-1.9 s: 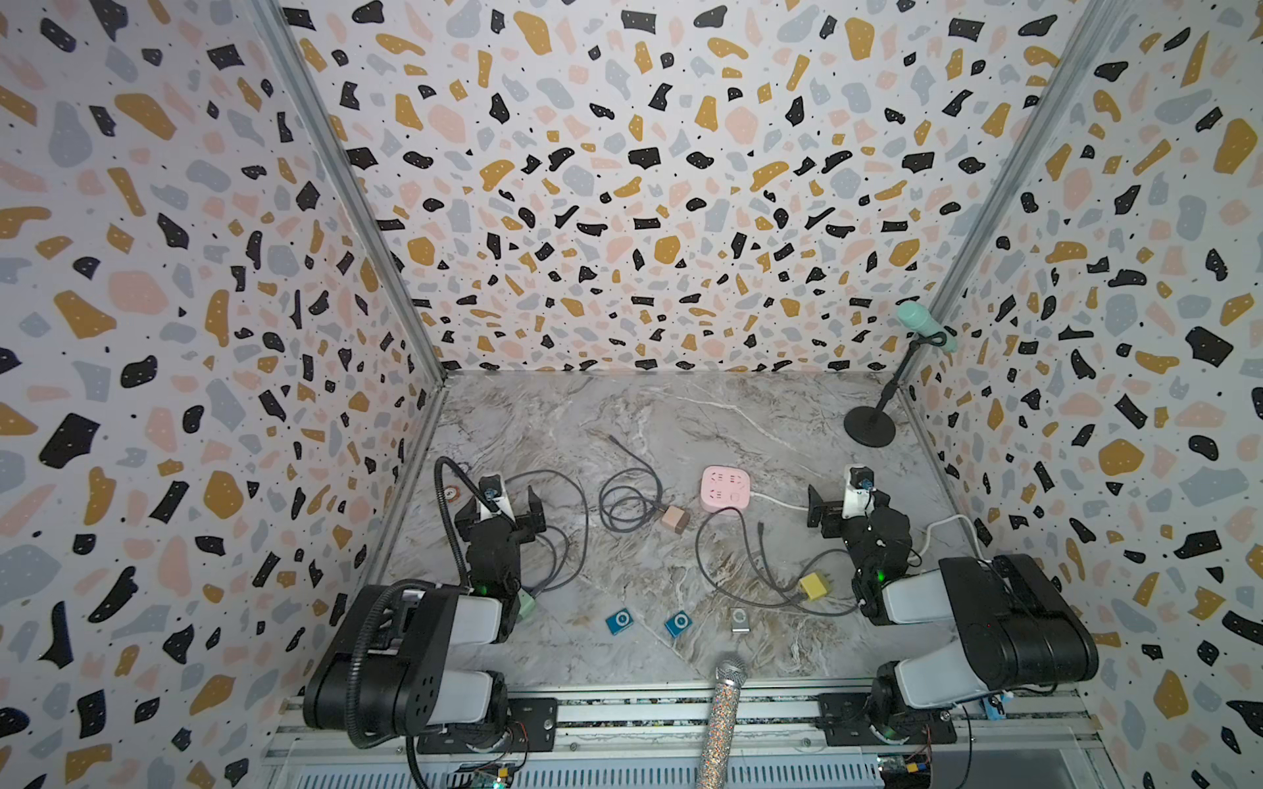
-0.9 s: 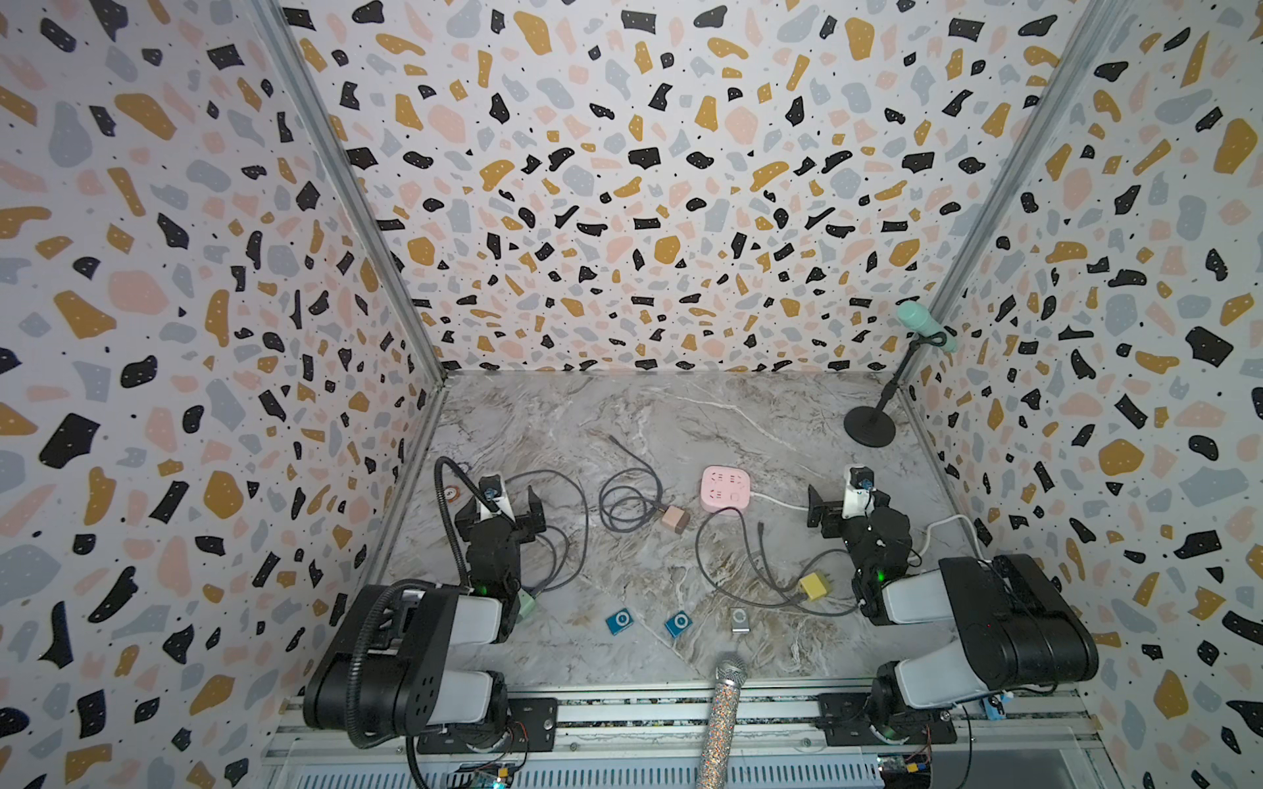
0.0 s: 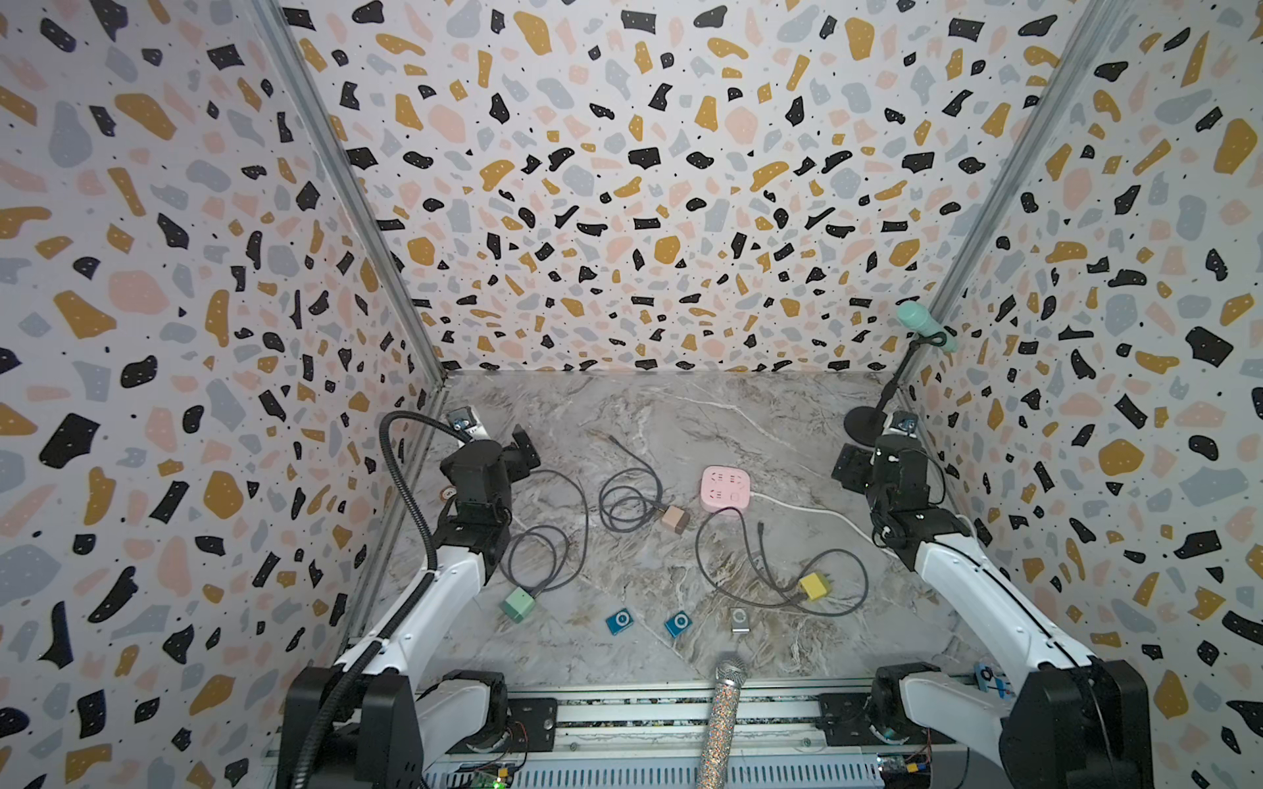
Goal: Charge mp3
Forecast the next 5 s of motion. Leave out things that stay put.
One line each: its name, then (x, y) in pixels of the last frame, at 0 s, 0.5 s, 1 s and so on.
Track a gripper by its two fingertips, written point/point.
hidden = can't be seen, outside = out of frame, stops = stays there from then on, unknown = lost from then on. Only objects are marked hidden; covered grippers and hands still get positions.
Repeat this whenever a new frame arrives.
yellow charger plug: (813, 586) (813, 586) (812, 587) (810, 588) (808, 589) (799, 593) (785, 598) hidden hidden (722, 540) hidden
grey charging cable: (770, 572) (770, 572) (770, 572) (770, 572) (768, 573) (759, 580) (745, 589) (749, 588) (759, 581) (773, 575) (777, 572)
left gripper: (468, 432)/(521, 426) (528, 464)/(576, 464) (557, 476)/(601, 478) (574, 484)/(614, 489) (583, 494)/(622, 500) (600, 517)/(637, 525) (645, 537)/(675, 550) (695, 548)/(722, 567) (693, 556)/(717, 572) (703, 547)/(721, 558) (708, 537)/(723, 548)
right gripper: (845, 450)/(898, 452) (817, 537)/(853, 548) (810, 565)/(838, 585) (806, 575)/(828, 600) (802, 577)/(819, 602) (793, 583)/(806, 605) (772, 584)/(783, 605) (753, 577)/(764, 596) (747, 553)/(755, 573) (724, 534)/(732, 554) (715, 526)/(724, 546)

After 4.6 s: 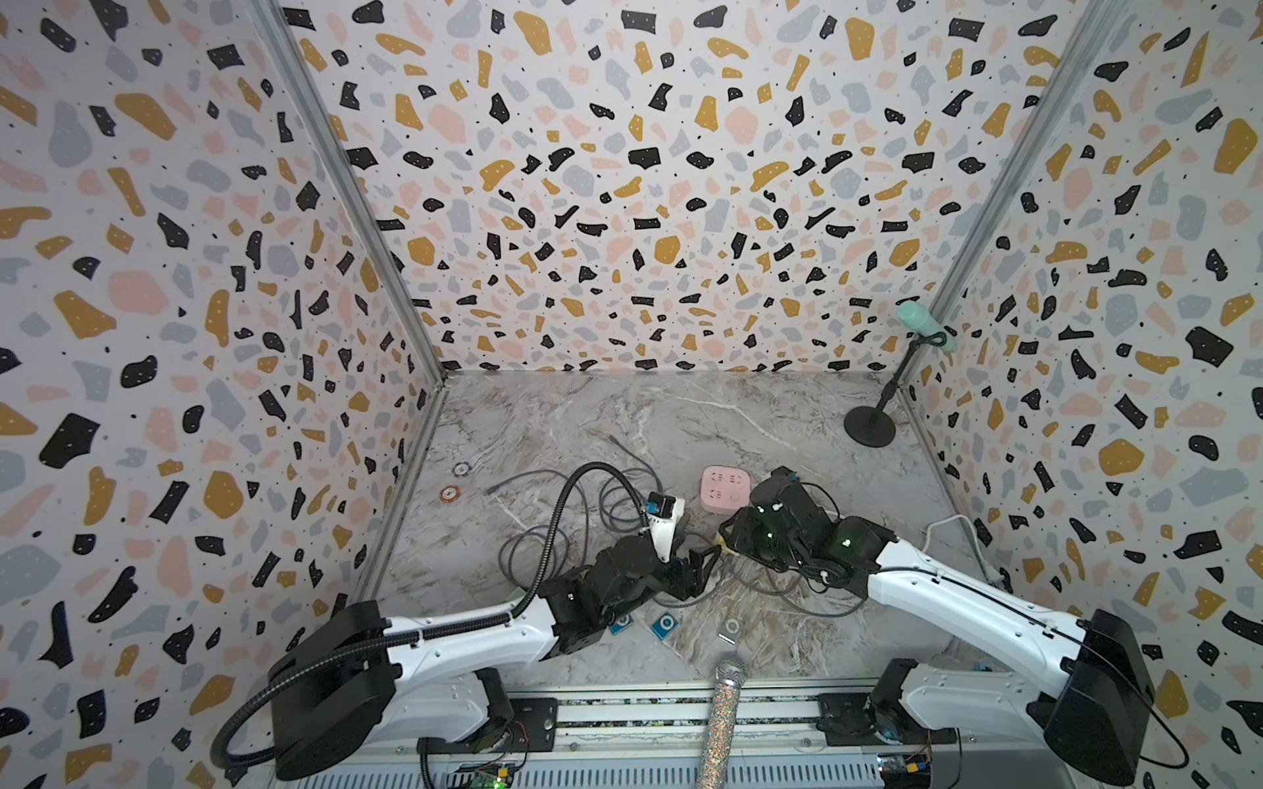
yellow charger plug: (722, 540) hidden hidden hidden (710, 483) (698, 486) (701, 485) (701, 493) stops
grey charging cable: (776, 574) (777, 572) (773, 570) (763, 569) (752, 568) stops
left gripper: (707, 544)/(722, 554) (709, 535)/(723, 547) (711, 521)/(723, 535) (712, 501)/(720, 517) (712, 481)/(717, 499) (703, 481)/(704, 498) (707, 479)/(705, 497) (705, 487)/(703, 505) stops
right gripper: (718, 531)/(726, 550) (715, 524)/(724, 545) (719, 520)/(730, 546) (736, 520)/(748, 556) (752, 519)/(766, 566) (757, 519)/(737, 551) (742, 509)/(710, 533) (724, 497)/(701, 517) stops

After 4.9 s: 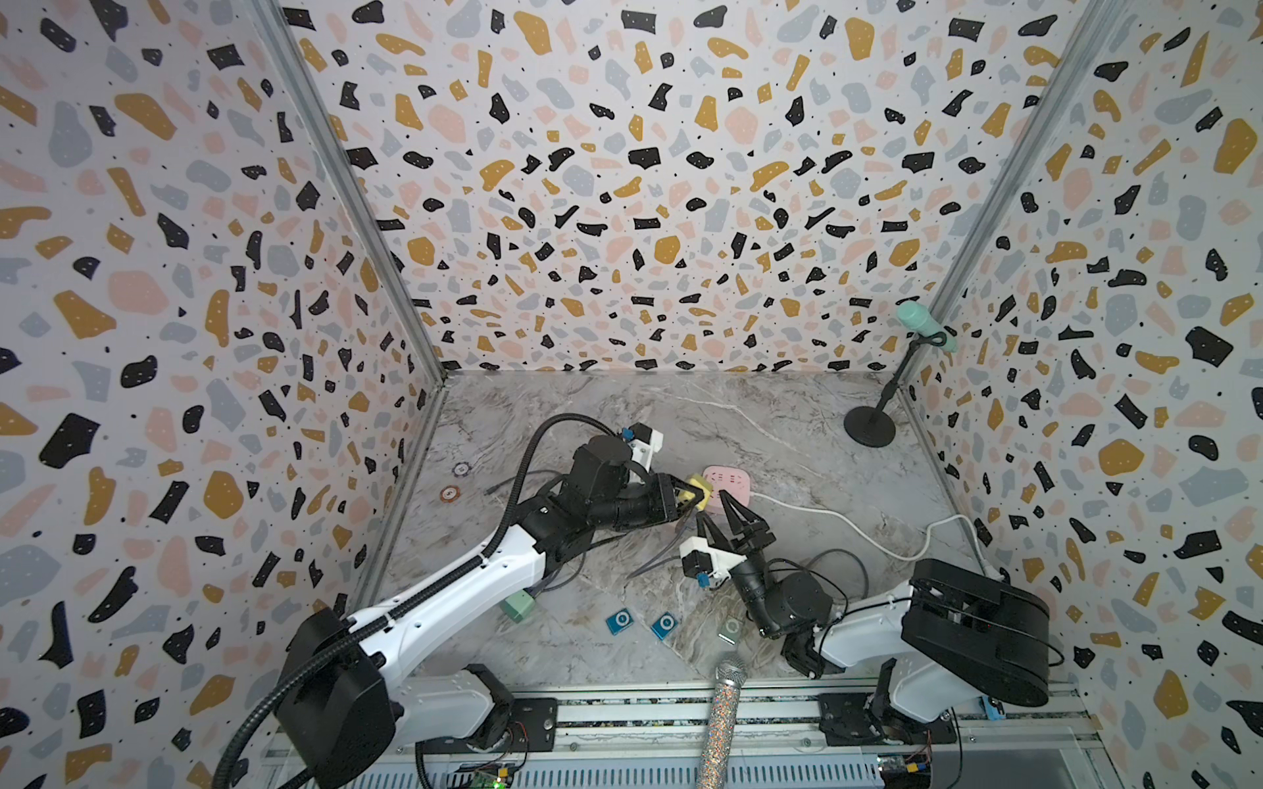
yellow charger plug: (697, 493) (699, 507) (699, 507) (726, 489) (740, 473) (751, 459) (747, 457) (734, 456) (742, 446) stops
grey charging cable: (746, 566) (746, 570) (746, 570) (758, 566) (761, 554) (765, 543) (771, 538) (772, 535) stops
left gripper: (701, 489)/(697, 505) (707, 501)/(701, 519) (708, 499)/(701, 523) (707, 452)/(687, 481) (697, 454)/(681, 482) (688, 457)/(676, 484) (684, 462)/(672, 486) (683, 462)/(671, 485) (703, 439)/(696, 461) (707, 432)/(702, 455) (709, 431)/(704, 454)
right gripper: (722, 491)/(699, 513) (714, 489)/(695, 515) (712, 491)/(693, 515) (736, 481)/(718, 493) (749, 468)/(731, 479) (759, 457)/(742, 467) (755, 456)/(739, 465) (742, 456)/(724, 464) (750, 447)/(733, 454) stops

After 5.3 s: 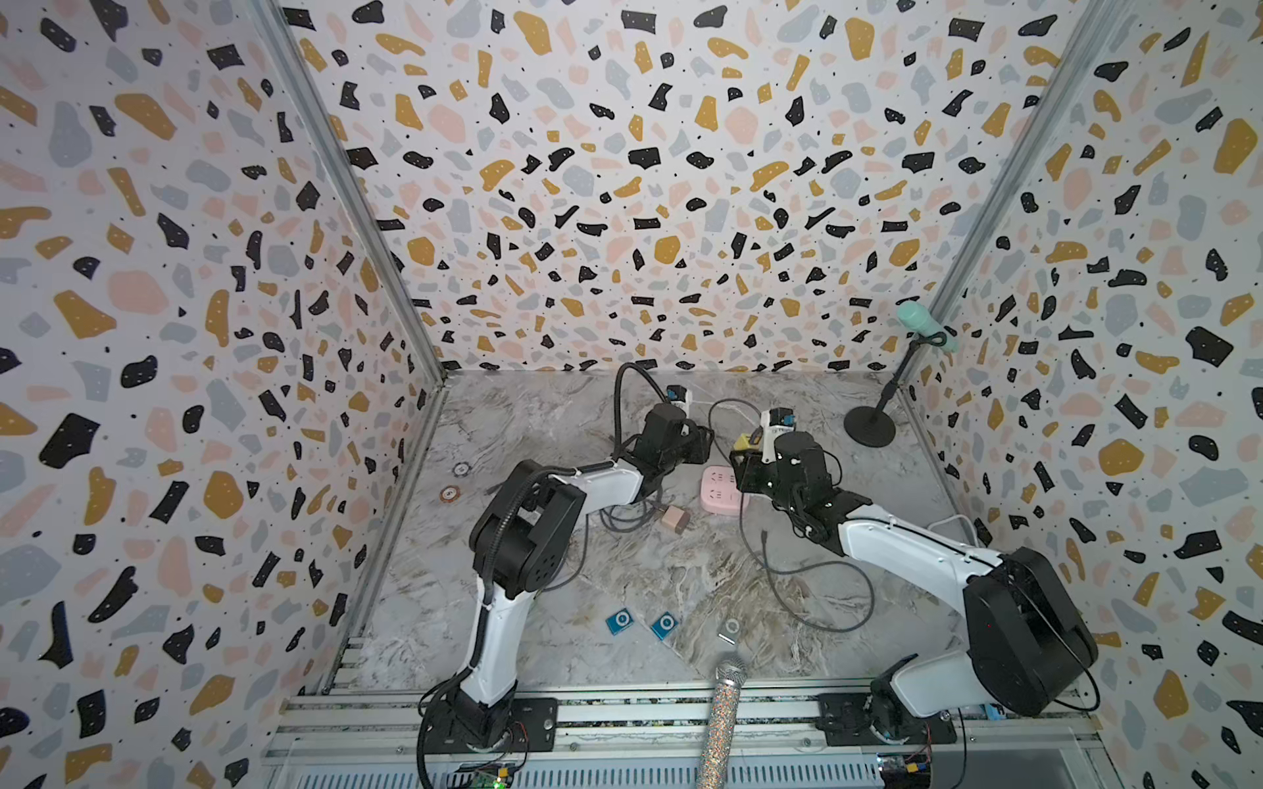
left gripper: (712, 432)/(707, 456) (712, 432)/(708, 456) (683, 434)/(681, 458) (675, 446)/(673, 469) stops
right gripper: (750, 446)/(732, 454) (748, 446)/(728, 456) (748, 458)/(730, 464) (746, 462)/(726, 469) (742, 464)/(722, 471) stops

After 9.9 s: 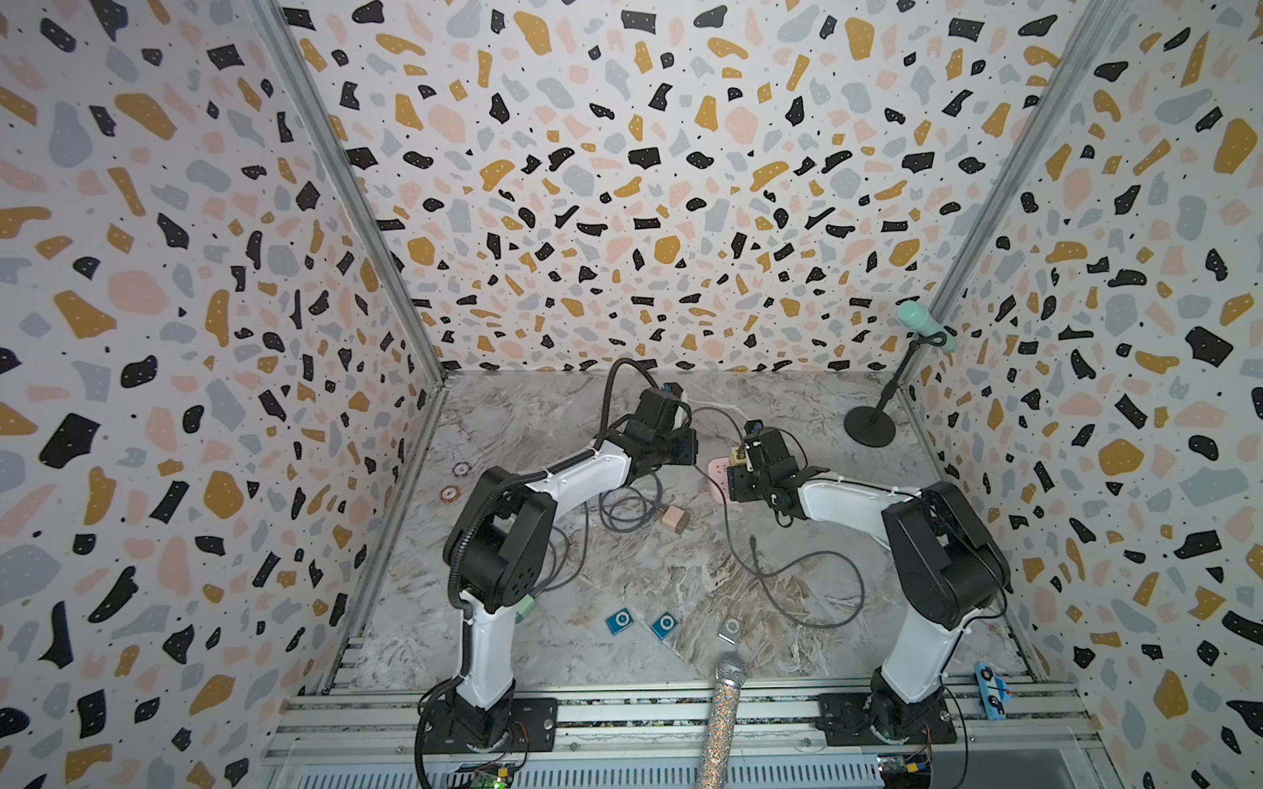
left gripper: (695, 440)/(695, 464) (714, 405)/(711, 427) (728, 395)/(722, 416) (740, 391)/(732, 410) (728, 410)/(720, 428) (669, 424)/(665, 450) (673, 456)/(669, 475) (677, 487)/(673, 500) (681, 513)/(677, 521) stops
right gripper: (750, 462)/(728, 471) (773, 493)/(753, 506) (772, 529)/(753, 540) (766, 566)/(748, 574) (742, 576)/(728, 582) (732, 574)/(724, 580) stops

